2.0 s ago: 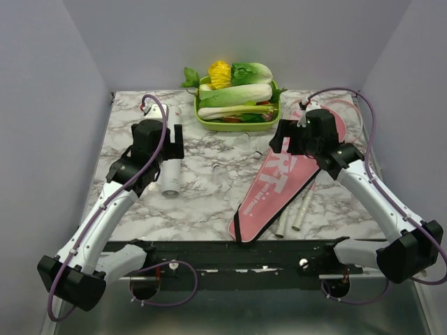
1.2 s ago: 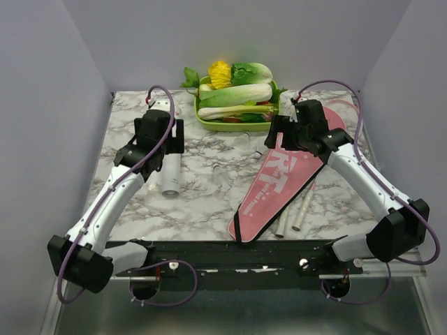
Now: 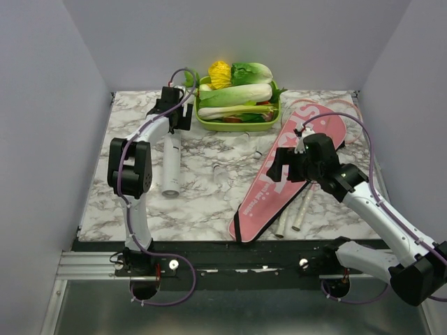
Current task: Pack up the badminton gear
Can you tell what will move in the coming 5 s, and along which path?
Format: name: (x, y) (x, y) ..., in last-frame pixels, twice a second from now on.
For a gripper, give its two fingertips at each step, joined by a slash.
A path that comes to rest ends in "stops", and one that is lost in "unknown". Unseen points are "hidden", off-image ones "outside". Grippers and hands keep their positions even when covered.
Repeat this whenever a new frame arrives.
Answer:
white shuttlecock tube: (172, 150) (172, 150) (171, 149) (168, 153) (189, 183) (198, 210) (200, 222) stops
clear plastic tube lid: hidden hidden hidden hidden (231, 146) (245, 175) (253, 195) (254, 199) (253, 200) (253, 196) (255, 187)
robot's left gripper: (164, 122)/(184, 125) (162, 123)/(181, 125) (164, 126)/(179, 127) (161, 119)/(177, 120) (209, 144)/(223, 154) (230, 183)/(238, 199) (235, 198)/(241, 217) (236, 201)/(242, 220) stops
robot's right gripper: (268, 173)/(288, 171) (269, 177)/(289, 175) (268, 178)/(289, 177) (271, 179)/(292, 178) (280, 189)/(300, 183) (278, 200)/(293, 191) (270, 204)/(276, 196) (259, 202)/(262, 196) (251, 204)/(253, 200) (249, 202)/(249, 202) (253, 205)/(253, 205)

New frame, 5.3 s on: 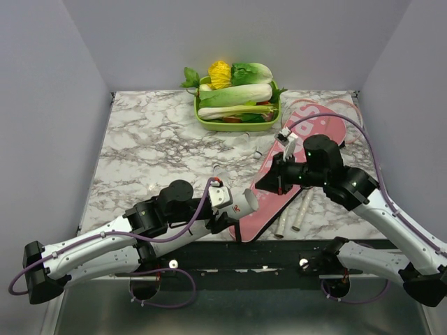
clear plastic tube lid: (256, 181) (283, 162) (305, 152) (306, 153) (306, 153) (306, 153) (306, 153) (306, 153) (306, 153) (306, 153) hidden
white shuttlecock: (262, 148) (262, 148) (262, 148) (262, 148) (262, 148) (262, 148) (262, 148) (261, 150) (262, 147) (265, 144) (271, 169)
robot's left gripper: (234, 202)/(240, 222) (234, 202)/(240, 222) (234, 202)/(240, 221) (235, 202)/(240, 221) (228, 193)/(237, 211) (225, 189)/(234, 206) (224, 189)/(234, 206) (224, 189)/(234, 206) (224, 189)/(234, 206) (224, 189)/(234, 207) (230, 196)/(237, 214)
robot's right gripper: (256, 185)/(256, 185) (296, 156)/(296, 156) (302, 150)/(302, 150) (297, 147)/(304, 149) (273, 129)/(286, 130) (260, 136)/(273, 133) (257, 141)/(269, 137) (255, 148)/(265, 145) (260, 153)/(260, 153) (266, 143)/(266, 143) (275, 172)/(275, 172)

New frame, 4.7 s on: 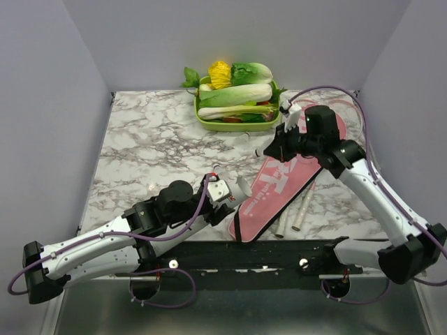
white shuttlecock: (265, 149) (269, 174) (262, 191) (251, 198) hidden hidden hidden hidden hidden hidden hidden
robot's left gripper: (226, 191)/(235, 209) (230, 196)/(238, 215) (231, 199)/(237, 218) (230, 199)/(236, 219) (230, 200)/(236, 221) (230, 202)/(235, 223) (229, 200)/(235, 220) (225, 196)/(232, 216) (220, 192)/(228, 212) stops
robot's right gripper: (264, 152)/(264, 152) (279, 179)/(279, 179) (266, 192)/(266, 192) (253, 201)/(253, 201) (236, 207)/(236, 207) (232, 210)/(234, 206) (259, 177)/(268, 171) (255, 165)/(269, 159) (241, 154)/(252, 148) (243, 144)/(252, 139) (243, 140)/(248, 137)

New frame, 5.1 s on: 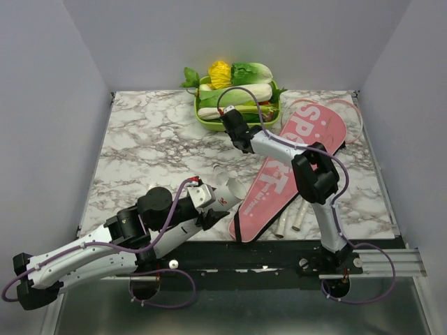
white shuttlecock tube: (193, 222) (194, 222) (194, 223) (195, 225) (195, 228) (194, 228) (193, 228) (192, 228) (193, 226) (193, 223) (184, 214)
white shuttlecock: hidden hidden hidden (262, 159) (260, 193) (254, 207) hidden hidden hidden hidden hidden
robot's left gripper: (221, 192)/(230, 212) (221, 192)/(230, 212) (222, 193)/(231, 212) (228, 199)/(234, 219) (231, 205)/(235, 225) (230, 205)/(235, 226) (230, 205)/(234, 226) (228, 204)/(233, 225) (228, 203)/(233, 224) (223, 196)/(231, 216) (204, 181)/(218, 197)
robot's right gripper: (245, 140)/(247, 138) (251, 140)/(251, 140) (265, 143)/(265, 143) (274, 154)/(274, 154) (270, 191)/(270, 191) (263, 208)/(263, 208) (245, 209)/(245, 209) (235, 212)/(235, 212) (237, 204)/(241, 199) (261, 163)/(270, 159) (229, 168)/(240, 170)

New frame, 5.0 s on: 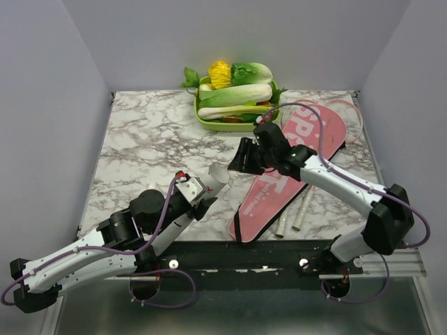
white shuttlecock tube: (184, 214) (182, 214) (180, 214) (181, 213) (182, 213) (185, 215) (190, 219) (195, 223) stops
white shuttlecock: hidden hidden hidden hidden (228, 172) (236, 172) (250, 173) (264, 175) (257, 188) hidden hidden
robot's left gripper: (204, 180)/(217, 197) (200, 178)/(214, 194) (198, 178)/(212, 193) (199, 178)/(213, 193) (200, 178)/(215, 193) (201, 178)/(216, 193) (216, 186)/(227, 204) (226, 197)/(233, 216) (226, 198)/(233, 218) (226, 198)/(233, 219) (224, 201)/(230, 222)
robot's right gripper: (228, 168)/(239, 171) (210, 175)/(220, 182) (209, 168)/(219, 176) (215, 165)/(223, 172) (223, 167)/(225, 169) (231, 156)/(231, 156) (246, 149)/(246, 149) (269, 177)/(269, 177) (261, 192)/(261, 192) (234, 202)/(234, 202) (225, 213)/(225, 213)

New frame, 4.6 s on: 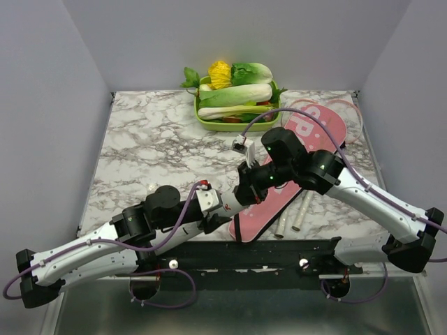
clear plastic tube lid: hidden hidden hidden hidden (306, 153) (306, 152) (305, 151) (304, 150) (289, 158) (264, 172) (255, 188)
robot's right gripper: (232, 205)/(232, 205) (225, 212)/(226, 211) (237, 198)/(243, 193) (276, 158)/(289, 157) (293, 153)/(304, 155) (295, 154)/(305, 155) (298, 155)/(300, 155) (299, 154)/(299, 154) (286, 140)/(286, 140) (263, 174)/(263, 174) (252, 198)/(252, 198)

